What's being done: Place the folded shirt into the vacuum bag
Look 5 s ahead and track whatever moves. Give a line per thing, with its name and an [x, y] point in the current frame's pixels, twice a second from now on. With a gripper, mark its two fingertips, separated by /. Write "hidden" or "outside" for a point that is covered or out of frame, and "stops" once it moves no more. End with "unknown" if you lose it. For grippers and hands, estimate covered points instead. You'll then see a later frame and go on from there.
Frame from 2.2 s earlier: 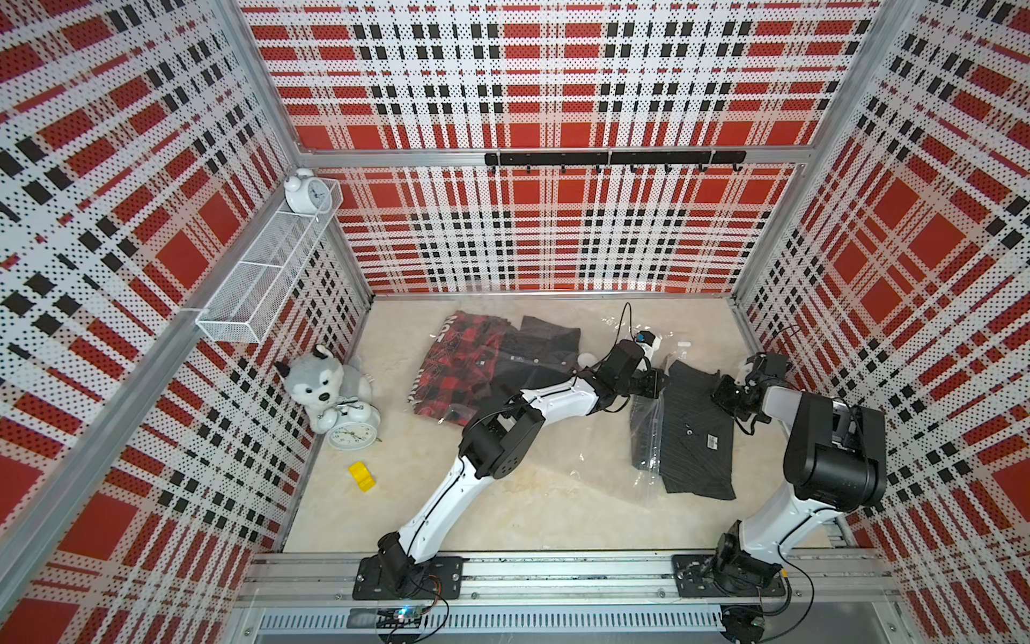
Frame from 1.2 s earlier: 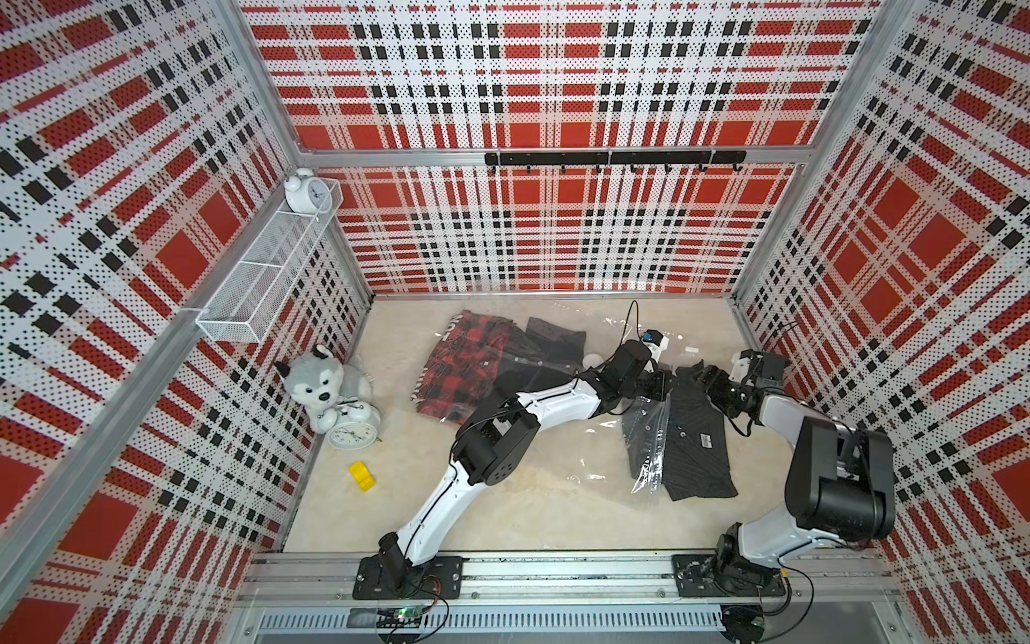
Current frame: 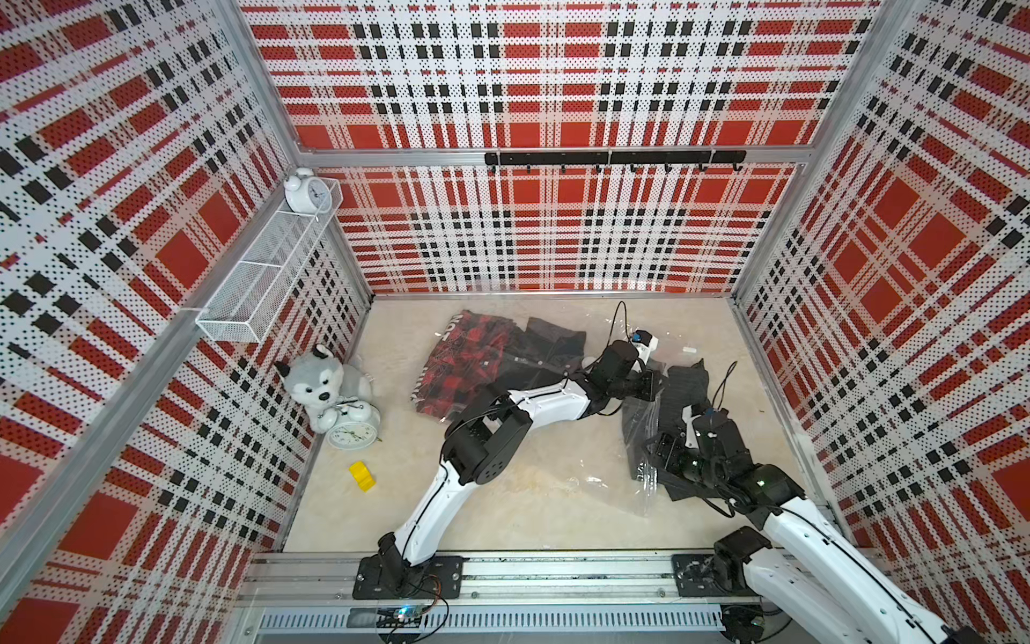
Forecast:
robot's right gripper: [642, 446]/[669, 459] [634, 466]/[664, 475] [647, 441]/[680, 453] [656, 461]/[686, 473] [658, 457]/[685, 472] [668, 461]/[693, 477] [663, 467]/[683, 480] [670, 471]/[671, 472] [651, 449]/[652, 450] [638, 448]/[666, 462] [681, 423]/[715, 449]

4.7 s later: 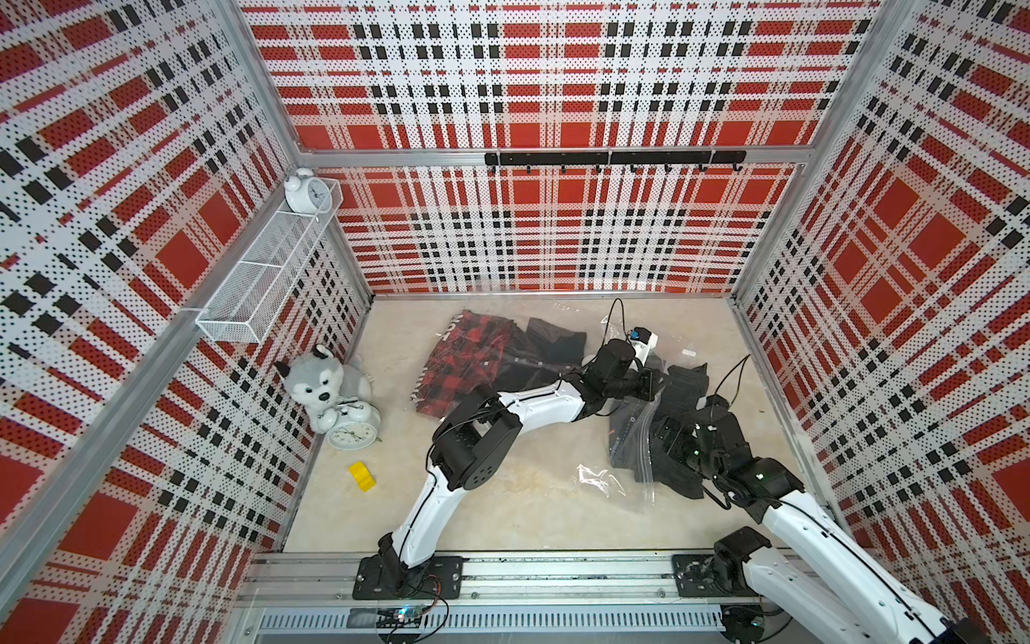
black folded shirt with label: [661, 430] [663, 436] [658, 436] [645, 434] [637, 433] stops
robot's right gripper: [653, 428]/[687, 448] [690, 430]/[722, 460] [679, 445]/[688, 455] [663, 433]/[666, 437] [638, 438]/[646, 446] [673, 417]/[697, 442] [671, 420]/[677, 427] [655, 400]/[659, 406] [664, 404]/[679, 420] [653, 426]/[659, 432] [639, 411]/[643, 416]

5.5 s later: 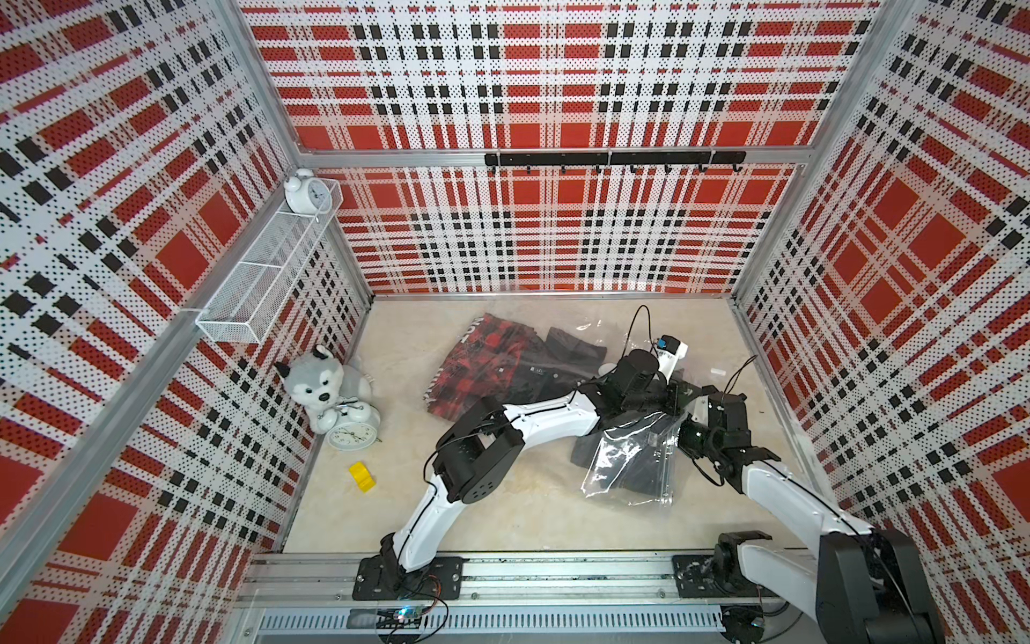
robot's left gripper: [697, 389]/[697, 389] [682, 397]/[682, 397] [676, 395]/[677, 395] [682, 388]/[682, 388] [683, 390]/[683, 390] [681, 387]/[681, 387] [674, 386]/[674, 386] [675, 370]/[681, 372] [612, 346]/[630, 348] [521, 346]/[537, 340] [514, 360]/[531, 354]
robot's right gripper: [648, 414]/[669, 431] [652, 436]/[678, 456] [656, 449]/[670, 460] [651, 463]/[667, 476] [637, 466]/[645, 473] [647, 452]/[666, 467] [683, 434]/[701, 455] [695, 422]/[709, 441] [719, 398]/[736, 418] [649, 374]/[669, 384] [629, 413]/[651, 422]

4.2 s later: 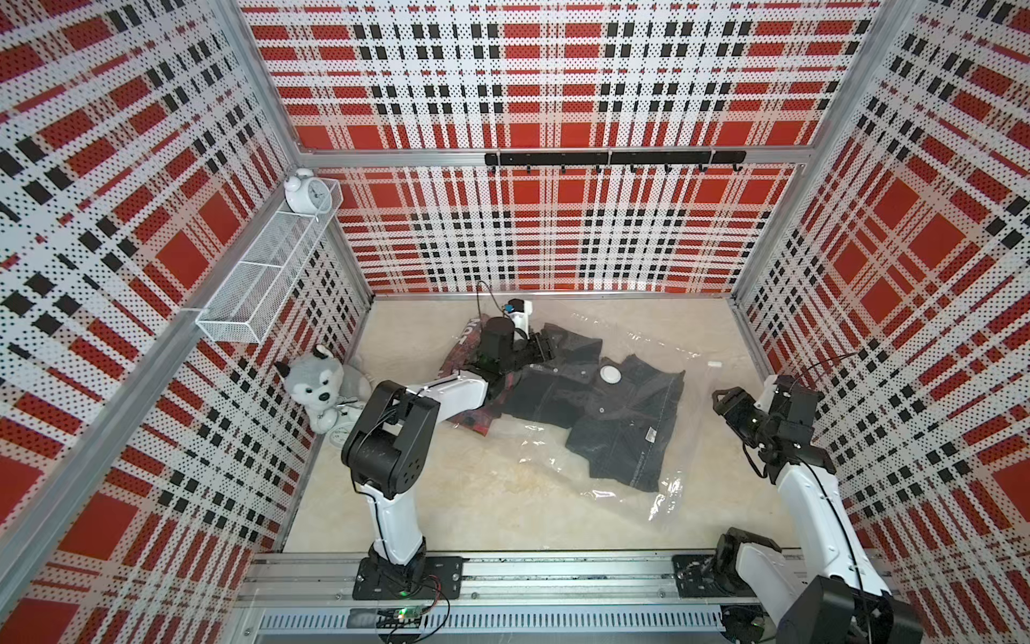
black folded shirt with label: [624, 423] [624, 423] [625, 416] [627, 410] [628, 409] [628, 409] [628, 409] [628, 409] [607, 421] [578, 438] [586, 438]
clear vacuum bag: [573, 406] [573, 405] [572, 400] [571, 396] [571, 396] [571, 396] [571, 396] [571, 396] [570, 386] [554, 393] [554, 396]
red plaid folded garment: [481, 374] [482, 375] [480, 376] [478, 378] [478, 378] [479, 378] [478, 381] [477, 382] [492, 339] stops
robot's left gripper: [550, 339]/[568, 336] [520, 352]/[536, 346] [505, 365]/[523, 358] [508, 375]/[528, 368] [484, 362]/[504, 354] [471, 375]/[491, 366] [465, 392]/[487, 383] [494, 394]/[517, 387] [501, 353]/[521, 345] [486, 351]/[509, 343] [586, 387]/[615, 399]
robot's right gripper: [713, 393]/[730, 412] [624, 396]/[644, 405] [627, 406]/[649, 415] [639, 376]/[663, 385] [682, 395]/[706, 412] [628, 385]/[648, 392] [625, 402]/[648, 409] [628, 408]/[650, 415] [586, 442]/[607, 445] [535, 445]/[556, 445] [664, 393]/[687, 408]

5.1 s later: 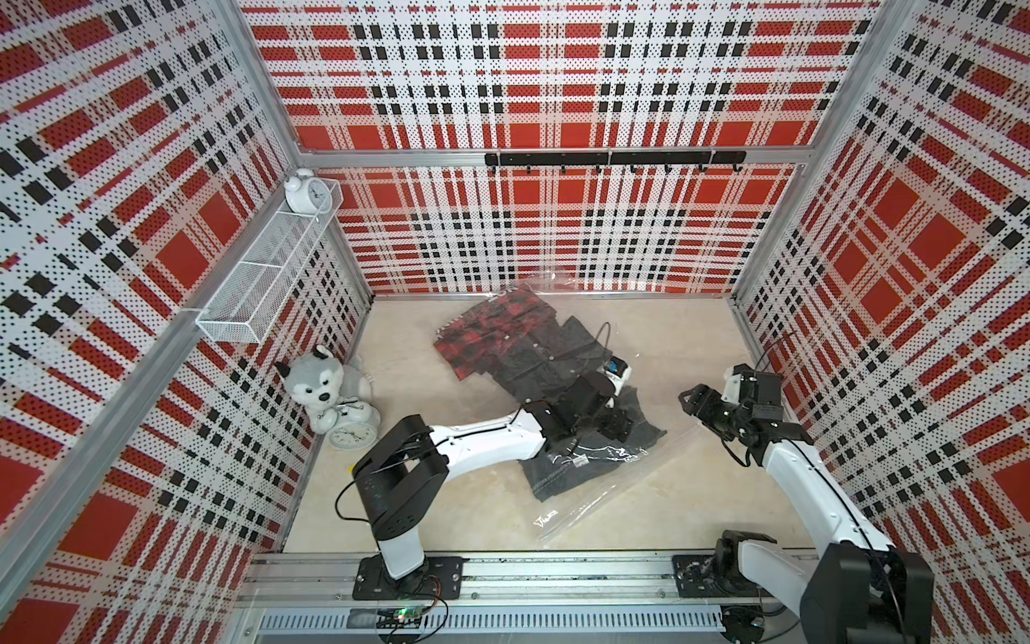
black folded shirt with label: [587, 438] [586, 437] [585, 437] [583, 435] [574, 426] [555, 390] [544, 388] [529, 395] stops
clear vacuum bag: [554, 396] [554, 396] [554, 396] [552, 394] [546, 383] [528, 367] [521, 366] [513, 369] stops
dark grey folded garment: [549, 359] [549, 359] [549, 359] [549, 359] [547, 359] [539, 357] [533, 356] stops
robot's left gripper: [608, 397]/[638, 415] [642, 449]/[671, 480] [628, 454]/[654, 485] [624, 447]/[641, 466] [616, 434]/[616, 434] [548, 354]/[548, 354] [542, 359]/[543, 359] [525, 369]/[526, 369] stops
robot's right gripper: [680, 397]/[702, 413] [685, 420]/[704, 441] [652, 426]/[664, 444] [655, 408]/[665, 426] [658, 381]/[673, 403] [673, 345]/[694, 350] [639, 315]/[641, 306] [618, 318]/[613, 303] [646, 306]/[641, 270] [640, 286]/[674, 254] [612, 316]/[619, 305]

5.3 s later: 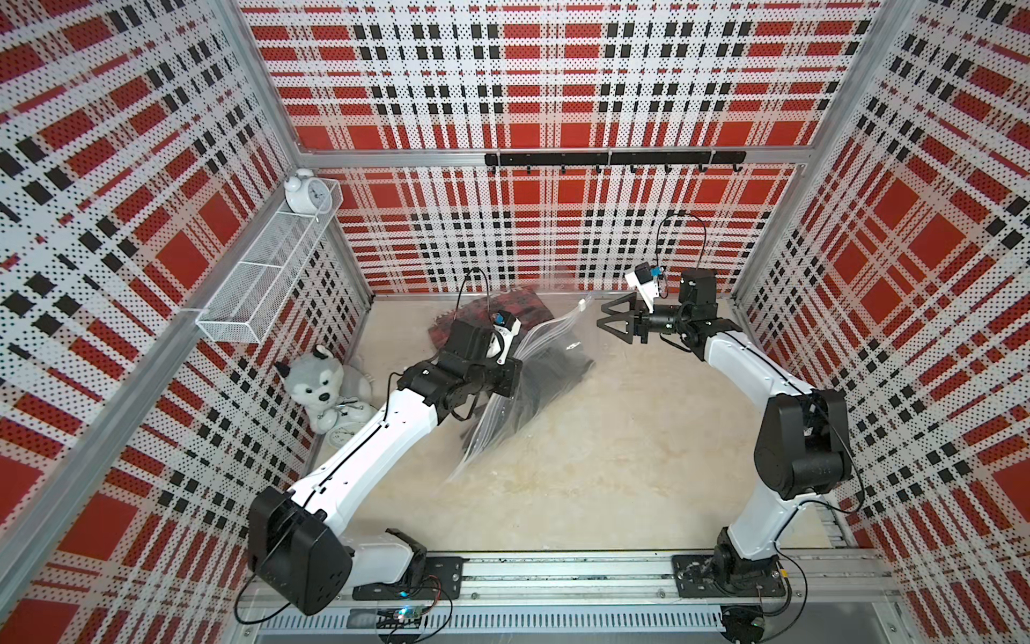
black folded shirt with label: [528, 396] [528, 396] [527, 398] [522, 410] [529, 413] stops
robot's left gripper: [518, 368]/[518, 368] [519, 368]/[519, 368] [519, 369]/[519, 369] [521, 374]/[540, 381] [571, 342]/[599, 359] [609, 332]/[616, 337] [606, 332]/[613, 338] [597, 337]/[606, 344] stops
robot's right gripper: [599, 322]/[603, 308] [594, 310]/[593, 296] [587, 308]/[586, 305] [590, 316]/[590, 315] [613, 325]/[613, 324] [616, 323]/[616, 322] [615, 326]/[616, 326] stops

